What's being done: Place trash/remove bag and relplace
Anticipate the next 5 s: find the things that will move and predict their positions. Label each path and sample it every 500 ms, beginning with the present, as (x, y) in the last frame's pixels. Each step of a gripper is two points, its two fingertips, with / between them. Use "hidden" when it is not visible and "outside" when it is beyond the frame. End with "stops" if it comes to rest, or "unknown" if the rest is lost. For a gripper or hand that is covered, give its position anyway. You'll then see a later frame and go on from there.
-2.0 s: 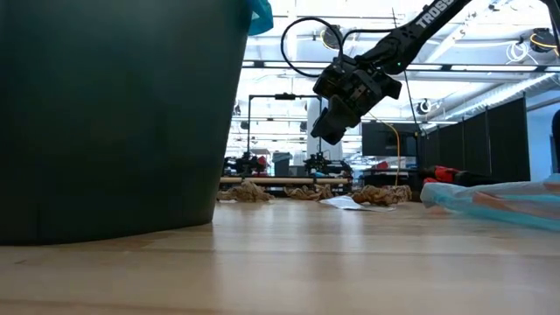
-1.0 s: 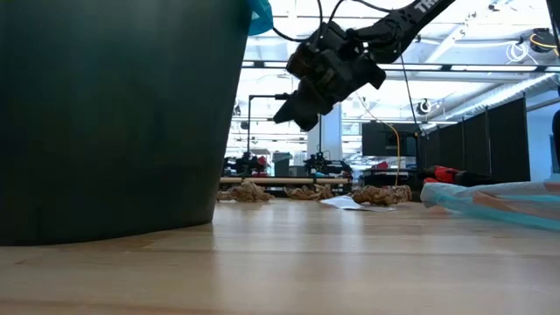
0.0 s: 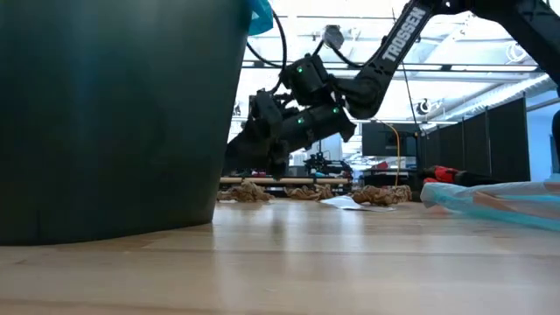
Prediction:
robot's left gripper: outside outside outside outside outside outside outside outside outside outside (212, 43)/(212, 43)
robot's right gripper: (220, 155)/(224, 167) (194, 173)/(201, 183) (194, 174)/(194, 174) (203, 165)/(204, 166) (205, 168)/(205, 168) (219, 129)/(219, 129) (241, 66)/(241, 66) outside outside outside outside

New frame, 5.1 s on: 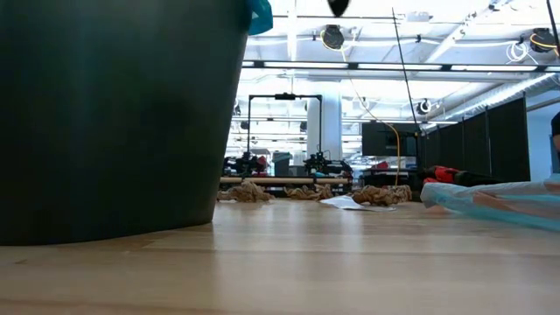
crumpled brown paper: (243, 192) (244, 193) (245, 193) (244, 192) (251, 136) (263, 57) hidden hidden hidden hidden hidden
robot's left gripper: (219, 53)/(219, 53) (249, 132)/(249, 132) (253, 160)/(254, 160) (244, 188)/(245, 190) (271, 136)/(271, 136) outside outside outside outside outside (243, 77)/(246, 73)
robot's right gripper: outside (338, 89)/(338, 89) (337, 88)/(337, 88) (337, 88)/(337, 88) (336, 88)/(336, 88) (337, 88)/(337, 88) (337, 89)/(337, 89) (340, 94)/(340, 94) (342, 97)/(342, 97) (342, 94)/(342, 94) (343, 82)/(343, 82)

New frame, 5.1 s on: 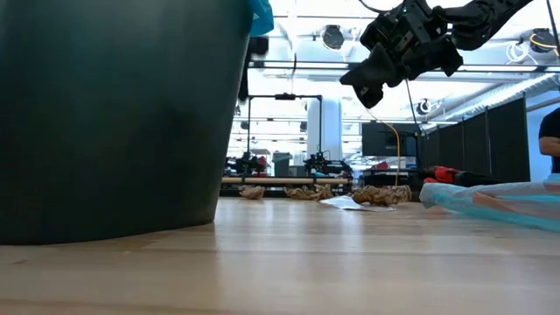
black trash bin with blue liner: (117, 114) (117, 114) (117, 113) (117, 113) (117, 113) (117, 113) (117, 113) (117, 113) (126, 109) (146, 104) (169, 101)
small brown paper wad: (252, 192) (253, 192) (254, 188) (255, 152) (259, 60) hidden hidden hidden hidden hidden hidden
robot's left gripper: (242, 97)/(245, 94) (249, 168)/(252, 168) (248, 189)/(250, 191) (250, 155)/(250, 155) (237, 20)/(237, 20) outside outside outside (178, 49)/(175, 36) (205, 65)/(205, 65) (203, 79)/(203, 79)
robot's right gripper: (342, 81)/(342, 81) (340, 80)/(338, 85) (341, 79)/(338, 85) (341, 79)/(338, 85) (341, 80)/(338, 85) (341, 80)/(338, 86) (341, 80)/(338, 86) (341, 80)/(338, 86) (341, 81)/(338, 86) (341, 81)/(338, 86) (339, 98)/(337, 101)

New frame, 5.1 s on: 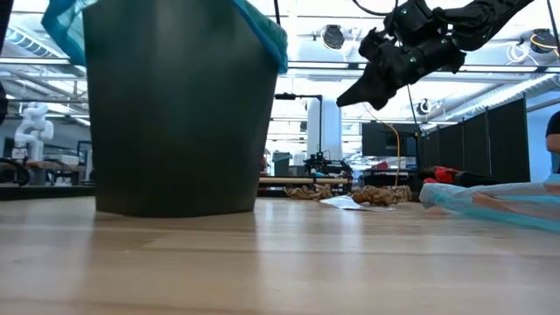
black trash bin with blue liner: (173, 100) (181, 100) (189, 101) stops
small brown paper wad: (324, 192) (324, 192) (324, 192) (326, 192) (323, 165) (319, 105) (279, 16) hidden hidden hidden hidden
robot's left gripper: (203, 80)/(203, 81) (217, 90)/(217, 90) (236, 69)/(236, 69) (252, 12)/(252, 12) outside outside outside (205, 8)/(205, 8) (202, 16)/(202, 16) stops
robot's right gripper: (338, 101)/(338, 104) (338, 141)/(338, 143) (330, 167)/(334, 171) (318, 184)/(327, 188) (318, 186)/(318, 186) (317, 99)/(317, 99) outside (235, 8)/(235, 18) (303, 35)/(297, 49) (392, 159)/(386, 161) (384, 204)/(384, 200)

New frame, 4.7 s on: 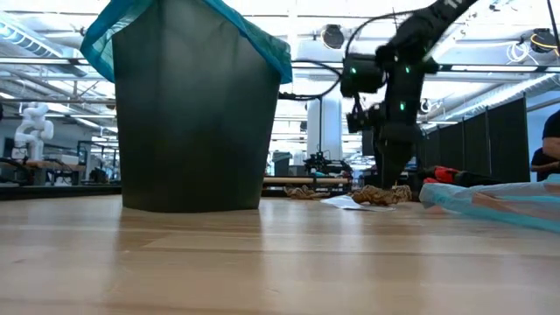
large crumpled brown paper: (382, 195) (379, 192) (355, 143) (304, 41) hidden hidden hidden hidden hidden hidden hidden
twisted brown paper: (304, 193) (304, 193) (304, 193) (304, 193) (304, 193) (304, 193) (304, 193) (304, 193) (303, 193) (301, 149) (277, 28)
robot's left gripper: (203, 15)/(203, 15) (203, 14)/(203, 14) (203, 15)/(203, 15) (202, 15)/(202, 15) (203, 10)/(203, 10) (203, 8)/(203, 8) (199, 1)/(199, 1) (200, 2)/(200, 2) (199, 6)/(200, 6) (199, 7)/(199, 7) (197, 10)/(197, 10)
robot's right gripper: (386, 189)/(383, 186) (384, 203)/(385, 202) (361, 145)/(361, 145) outside (246, 3)/(246, 5) (252, 12)/(251, 25) (314, 116)/(314, 117) (316, 160)/(320, 163) (312, 197)/(318, 196) (318, 160)/(318, 160) (284, 23)/(284, 23)

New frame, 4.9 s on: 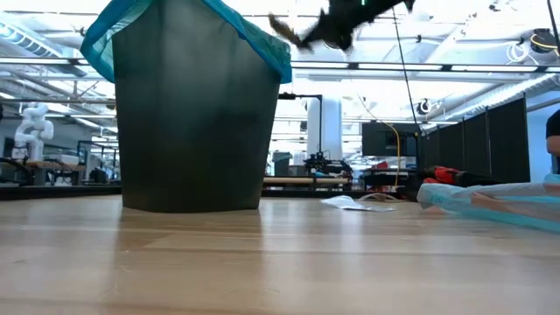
twisted brown paper: (289, 33) (230, 8) hidden hidden hidden hidden hidden hidden hidden hidden hidden
white paper sheet: (353, 204) (353, 204) (353, 204) (353, 204) (353, 204) (356, 205) (338, 146) (313, 72) hidden hidden hidden
robot's left gripper: (197, 9)/(197, 9) (198, 11)/(198, 11) (201, 23)/(201, 23) (199, 27)/(199, 27) (199, 27)/(199, 27) (199, 27)/(199, 27) (196, 28)/(196, 28) (196, 28)/(196, 28) (196, 28)/(196, 28) (194, 32)/(194, 32) (193, 33)/(194, 33)
robot's right gripper: (297, 44)/(297, 44) (240, 18)/(240, 22) (260, 19)/(261, 34) (345, 148)/(345, 157) (349, 186)/(350, 197) (346, 194)/(346, 205) (353, 204)/(353, 204) (325, 82)/(325, 82) outside (231, 20)/(232, 23) (293, 29)/(294, 35)

